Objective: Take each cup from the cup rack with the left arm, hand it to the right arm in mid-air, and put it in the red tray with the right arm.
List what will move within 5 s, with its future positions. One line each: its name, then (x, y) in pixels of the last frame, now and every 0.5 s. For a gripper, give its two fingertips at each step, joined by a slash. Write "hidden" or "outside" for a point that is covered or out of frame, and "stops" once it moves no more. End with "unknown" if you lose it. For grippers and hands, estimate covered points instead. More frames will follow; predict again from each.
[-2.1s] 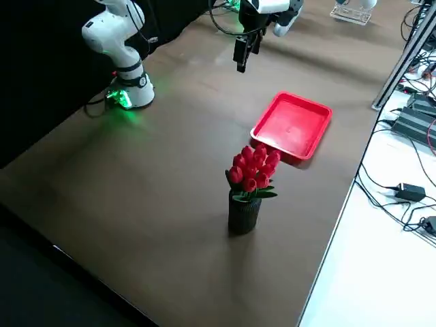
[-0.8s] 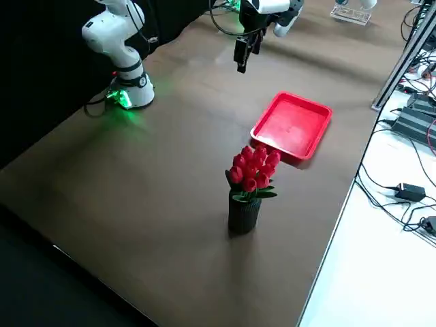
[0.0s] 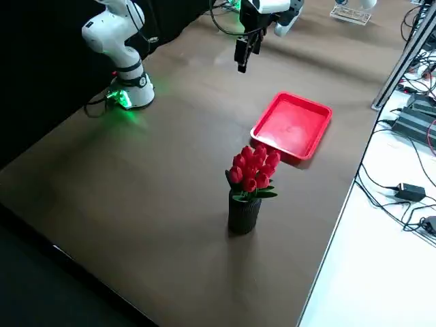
robot's right gripper: (242, 71)/(255, 54) (242, 71)/(255, 54) (242, 71)/(254, 54) (242, 71)/(255, 54) (242, 71)/(255, 54) (242, 71)/(255, 54) (245, 71)/(257, 54) (263, 62)/(273, 41) (279, 54)/(288, 30) (298, 26)/outside (305, 13)/outside

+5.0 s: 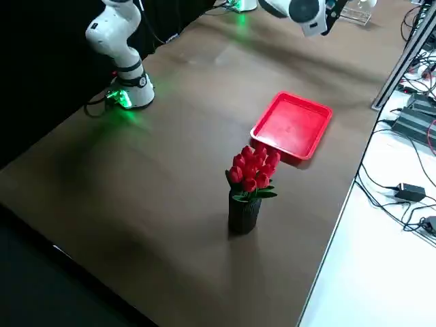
robot's left gripper: outside outside/(337, 4) outside/(336, 4) outside/(335, 4) outside/(334, 5) outside/(334, 7) outside/(335, 7) outside/(336, 6) outside/(344, 1) outside outside
robot's right gripper: (305, 13)/outside (312, 7)/outside (319, 5)/outside (322, 9)/outside (325, 7)/outside outside outside outside (332, 3)/(333, 1) (334, 35)/(335, 33) (326, 76)/(327, 74)

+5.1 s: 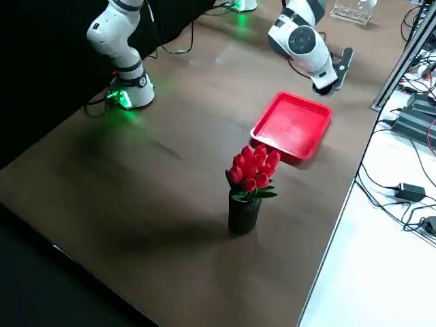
robot's left gripper: outside outside outside outside (368, 2)/outside (366, 1)/outside (364, 2)/outside stops
robot's right gripper: (326, 81)/(326, 78) (312, 105)/(312, 103) (302, 119)/(303, 117) (289, 126)/(290, 125) (286, 129)/(289, 124) (284, 131)/(293, 117) (286, 122)/(295, 108) (294, 105)/(304, 88) (289, 107)/(300, 89) (286, 102)/(297, 83) (278, 85)/(289, 65)

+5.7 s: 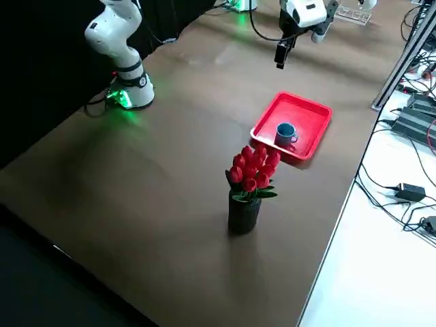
white cup: (368, 3) hidden hidden hidden (349, 0) hidden hidden hidden hidden hidden hidden
robot's left gripper: (361, 2)/outside (363, 0)/outside outside outside outside outside outside outside outside outside (336, 6)/(319, 2)
robot's right gripper: (279, 67)/(290, 48) (285, 56)/(297, 34) (286, 51)/(298, 29) (284, 50)/(297, 27) (285, 55)/(296, 30) (286, 49)/(298, 23) (287, 34)/(298, 6) (289, 23)/outside (295, 14)/outside (306, 8)/outside (316, 5)/outside

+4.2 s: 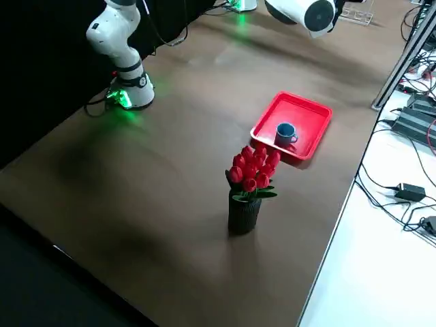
white cup: hidden hidden (330, 4) (329, 4) (328, 3) (325, 4) (319, 23) (314, 41) (308, 61) (305, 83) (301, 94)
robot's left gripper: outside outside (336, 6)/(318, 2) (336, 5)/(319, 1) (335, 5)/(318, 1) (334, 8)/(317, 3) (339, 6)/(317, 1) (340, 5)/(317, 2) (347, 2)/(325, 5) outside outside
robot's right gripper: (299, 10)/outside (313, 5)/outside (315, 12)/outside (315, 17)/(320, 2) (313, 11)/outside (315, 5)/(316, 0) (317, 9)/(318, 6) (312, 26)/(313, 23) (310, 52)/(311, 50) (306, 77)/(307, 75) (299, 93)/(300, 91)

